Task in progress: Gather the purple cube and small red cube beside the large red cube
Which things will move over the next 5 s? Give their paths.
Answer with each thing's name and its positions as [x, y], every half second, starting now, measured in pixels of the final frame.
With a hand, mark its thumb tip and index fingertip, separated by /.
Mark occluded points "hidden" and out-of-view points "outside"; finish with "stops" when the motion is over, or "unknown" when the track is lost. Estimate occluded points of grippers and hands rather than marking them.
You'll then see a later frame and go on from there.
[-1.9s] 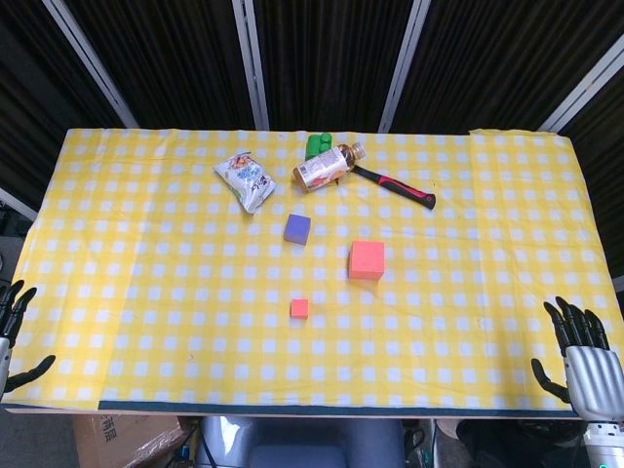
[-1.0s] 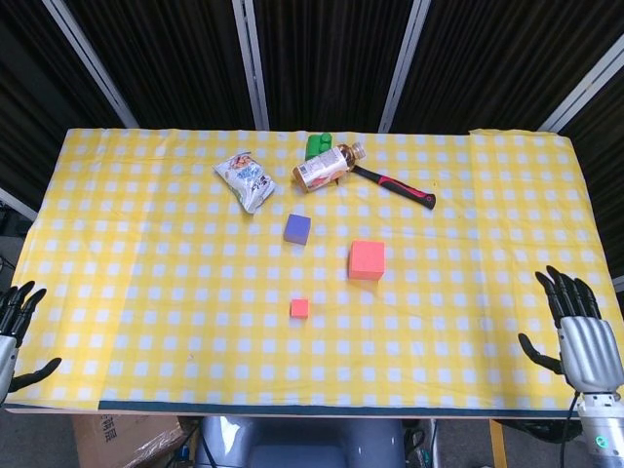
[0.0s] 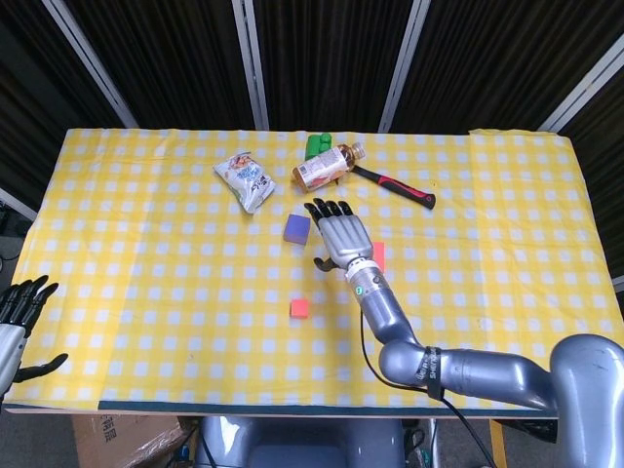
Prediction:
purple cube: [297, 229] [297, 229] [297, 229] [297, 229] [299, 231] [293, 234] [294, 245] [318, 250] [325, 254] [330, 257] [334, 259]
right robot hand: [316, 259]/[306, 205] [293, 246]/[288, 194] [287, 248]/[283, 209] [289, 244]/[286, 207] [291, 245]/[289, 214] [286, 247]/[285, 222] [287, 257]/[285, 231] [309, 262]/[308, 236] [316, 267]/[315, 241] [321, 269]/[321, 244] [325, 271]/[324, 246]

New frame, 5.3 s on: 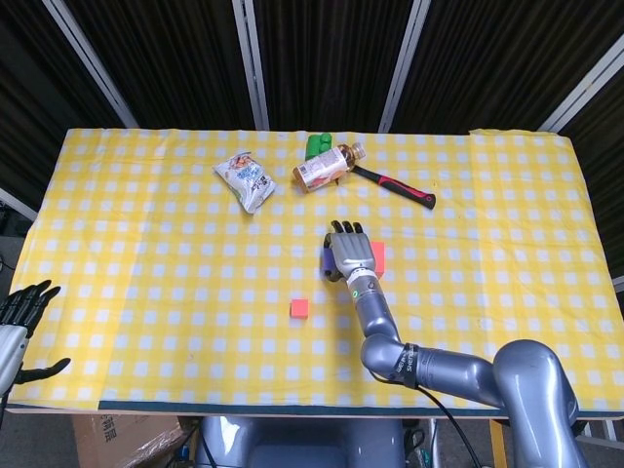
small red cube: [299, 308] [299, 308] [299, 308] [299, 308] [299, 308] [299, 308] [300, 311] [296, 306] [292, 291] [294, 269] [299, 262]
right robot hand: [328, 272]/[327, 247] [327, 273]/[324, 242] [313, 286]/[307, 250] [296, 311]/[286, 279] [297, 323]/[288, 293] [301, 325]/[293, 296] [302, 325]/[296, 300] [296, 318]/[291, 296] [291, 301]/[286, 280] [292, 278]/[288, 258] [297, 272]/[294, 253]

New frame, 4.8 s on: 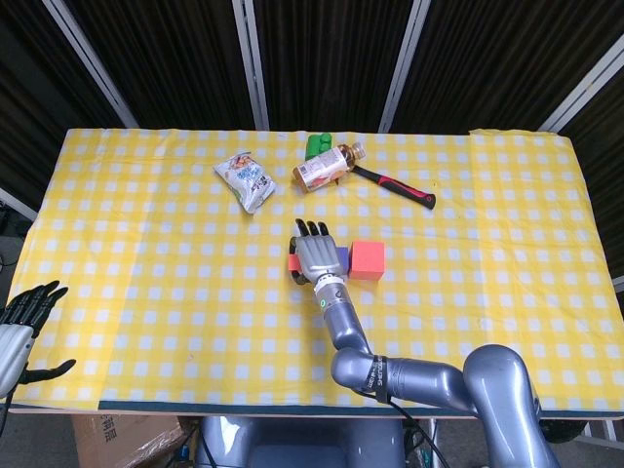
small red cube: [297, 262] [303, 262] [309, 261] [312, 262] [311, 263] hidden [312, 263] [313, 264] [312, 265] hidden hidden
right robot hand: [295, 272]/[293, 253] [300, 272]/[298, 252] [307, 271]/[304, 252] [311, 273]/[307, 248] [306, 278]/[300, 249] [300, 285]/[292, 256] [306, 288]/[298, 261] [309, 289]/[301, 263] [307, 291]/[298, 265] [310, 291]/[296, 264] [316, 289]/[300, 261]

